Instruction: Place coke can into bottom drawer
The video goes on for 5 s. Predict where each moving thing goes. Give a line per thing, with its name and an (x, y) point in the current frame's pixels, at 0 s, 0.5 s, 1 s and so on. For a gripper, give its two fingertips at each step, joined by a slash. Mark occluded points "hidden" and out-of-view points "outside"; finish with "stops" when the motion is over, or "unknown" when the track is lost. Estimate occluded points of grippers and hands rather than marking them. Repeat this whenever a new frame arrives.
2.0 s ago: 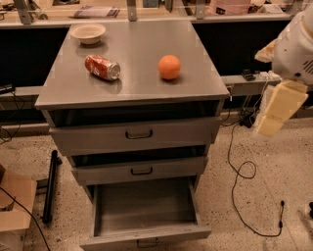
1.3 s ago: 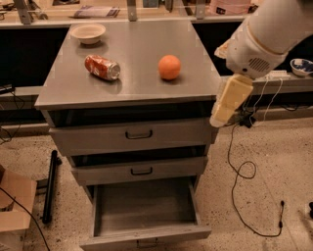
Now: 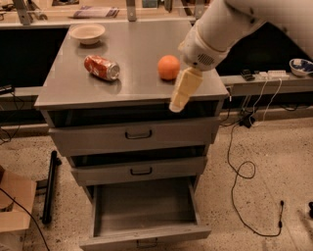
red coke can: (103, 68) (103, 68) (103, 68) (103, 68) (103, 68) (103, 68) (100, 69) (98, 72) (103, 74) (111, 81) (122, 111)
robot gripper: (175, 110)/(179, 48) (152, 106)/(156, 50) (133, 101)/(136, 50) (120, 97)/(122, 49) (115, 94)/(117, 50) (109, 92)/(111, 51) (103, 88)/(104, 56) (101, 85)/(102, 61) (108, 87)/(108, 63) (118, 95)/(116, 69) (131, 125)/(125, 98)

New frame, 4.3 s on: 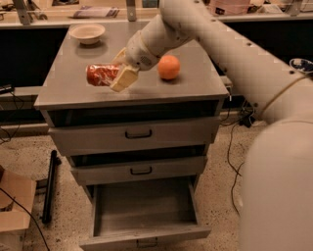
red coke can: (107, 75) (118, 99) (129, 136) (135, 155) (136, 161) (137, 165) (139, 176) (146, 186) (153, 193) (156, 199) (153, 201)
robot gripper: (113, 89)/(112, 64) (127, 113)/(122, 86) (138, 149)/(132, 122) (141, 170)/(138, 144) (140, 175)/(140, 152) (141, 178)/(141, 156) (142, 189)/(144, 167) (148, 199)/(151, 179) (154, 205)/(158, 187) (157, 211)/(161, 194) (154, 214)/(158, 198)

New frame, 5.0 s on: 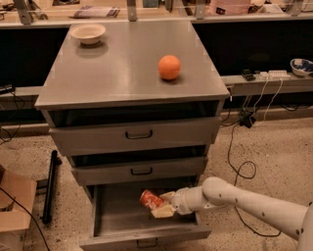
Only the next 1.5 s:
red coke can: (153, 201) (148, 206) (146, 209) (145, 210)
robot gripper: (154, 214)/(158, 198) (149, 217)/(154, 202) (146, 219)/(152, 205) (144, 220)/(150, 207)

